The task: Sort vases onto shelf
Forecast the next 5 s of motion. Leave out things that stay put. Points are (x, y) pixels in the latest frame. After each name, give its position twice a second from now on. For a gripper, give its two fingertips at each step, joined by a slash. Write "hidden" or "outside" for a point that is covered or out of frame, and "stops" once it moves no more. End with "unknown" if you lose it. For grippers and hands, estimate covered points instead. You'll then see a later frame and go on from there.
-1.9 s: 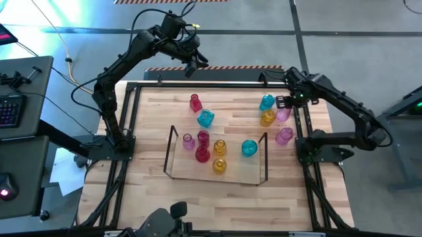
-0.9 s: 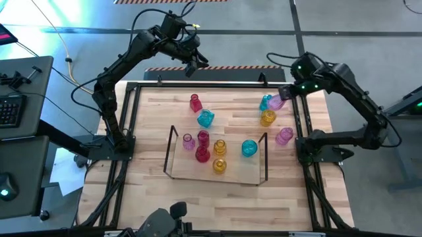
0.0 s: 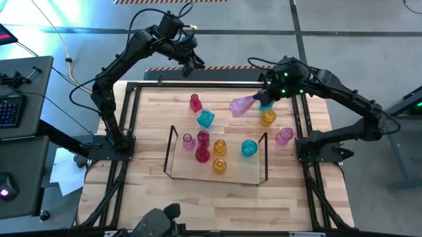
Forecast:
purple tapered glass vase: (243, 105) (238, 123) (228, 138) (209, 147) (200, 154) (201, 157) (202, 159) (198, 165) (198, 167) stops
robot's left gripper: (203, 64)/(204, 67) (195, 77)/(195, 80) (190, 83)/(191, 86) (174, 81)/(174, 85) (170, 83)/(171, 86) (174, 106)/(174, 109) (180, 140)/(181, 145) (179, 155)/(179, 159) (189, 169)/(190, 173) (190, 176)/(191, 180) (194, 185)/(196, 189)
robot's right gripper: (253, 97)/(256, 95) (249, 115)/(251, 112) (236, 125)/(238, 121) (218, 133)/(219, 129) (206, 139)/(207, 135) (205, 140)/(205, 136) (206, 146)/(206, 142) (198, 154)/(198, 150) (198, 155)/(198, 151) (199, 158)/(198, 152) (198, 165)/(196, 160)

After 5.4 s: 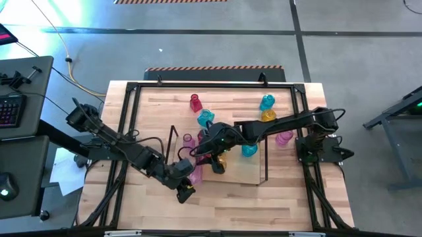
wooden shelf with black handles: (216, 158) (216, 158) (216, 158) (216, 159) (215, 159) (215, 159) (215, 159) (215, 159) (215, 160) (215, 160) (208, 161)
robot's left gripper: (193, 188)/(195, 191) (195, 186)/(197, 189) (193, 183)/(195, 186) (191, 181)/(193, 184) (191, 181)/(194, 184) (191, 182)/(194, 184) (191, 183)/(193, 186) (191, 183)/(193, 186) (190, 183)/(193, 186) (191, 183)/(193, 185) (187, 182)/(189, 185)
robot's right gripper: (196, 165)/(194, 159) (195, 166)/(193, 160) (192, 165)/(191, 159) (192, 165)/(191, 159) (192, 167)/(190, 161) (193, 169)/(190, 162) (192, 171)/(190, 164) (193, 172)/(190, 165) (192, 174)/(189, 167) (190, 174)/(186, 164) (184, 160)/(182, 150)

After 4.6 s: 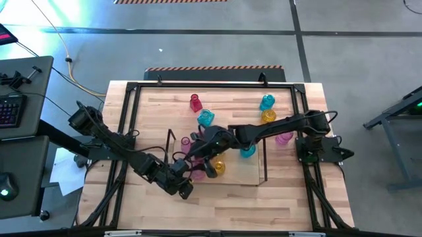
purple tapered glass vase: (198, 172) (194, 170) (192, 170) (191, 170) (191, 170) (191, 170) (189, 169) (185, 169) (183, 168) (180, 166) (179, 164)
wooden shelf with black handles: (215, 160) (206, 161) stops
robot's left gripper: (190, 183)/(193, 186) (185, 180)/(186, 183) (181, 168)/(182, 171) (166, 149)/(166, 152) (162, 146)/(162, 150) stops
robot's right gripper: (187, 173)/(183, 162) (187, 157)/(186, 149) (192, 153)/(192, 153) (191, 167)/(191, 167) (193, 167)/(193, 167) (195, 167)/(195, 167) (191, 166)/(191, 166) (186, 171)/(186, 171) (184, 170)/(184, 170) (180, 167)/(180, 167) (178, 166)/(178, 166)

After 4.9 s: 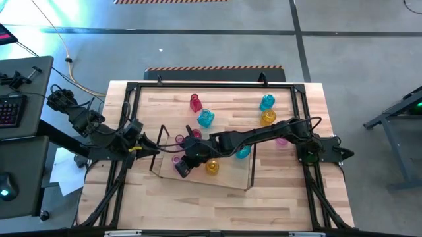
robot's left gripper: (160, 149)/(160, 153) (160, 149)/(160, 153) (158, 161)/(157, 165) (160, 170)/(159, 174) (172, 168)/(172, 172) (176, 162)/(176, 166) (176, 162)/(176, 166) (187, 167)/(187, 171) (191, 167)/(191, 171) (188, 168)/(188, 172) (184, 172)/(183, 176)
robot's right gripper: (178, 166)/(178, 166) (178, 163)/(178, 163) (175, 160)/(175, 160) (180, 125)/(180, 125) (189, 113)/(189, 113) (193, 107)/(193, 107) stops

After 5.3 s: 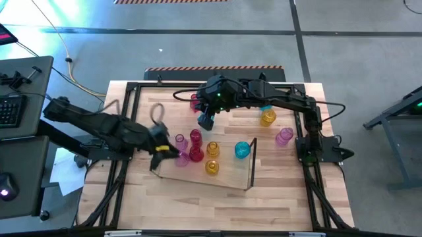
robot's left gripper: (180, 153)/(180, 156) (168, 120)/(169, 123) (153, 104)/(155, 107) (158, 105)/(160, 107) (164, 106)/(167, 109) stops
robot's right gripper: (195, 107)/(195, 107) (200, 100)/(200, 100) (192, 92)/(192, 92) (193, 92)/(193, 92) (197, 97)/(199, 95) (193, 95)/(196, 90) (193, 98)/(197, 93) (196, 99)/(199, 94) (196, 99)/(199, 95) (197, 97)/(197, 97) (198, 100)/(198, 100)

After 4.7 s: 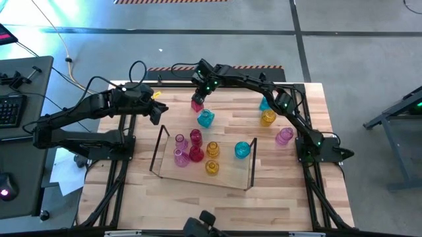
red square glass vase: (197, 104) (204, 105) (221, 107) (230, 107) (229, 108) (225, 125) (210, 143) (192, 153) (189, 163) (192, 168) (194, 169)
robot's right gripper: (196, 98)/(197, 98) (205, 99)/(205, 99) (219, 102)/(219, 102) (229, 104)/(229, 104) (231, 99)/(231, 99) (230, 120)/(230, 120) (219, 140)/(219, 140) (198, 147)/(198, 147) (192, 158)/(192, 158) (195, 162)/(195, 162) (196, 163)/(196, 163)

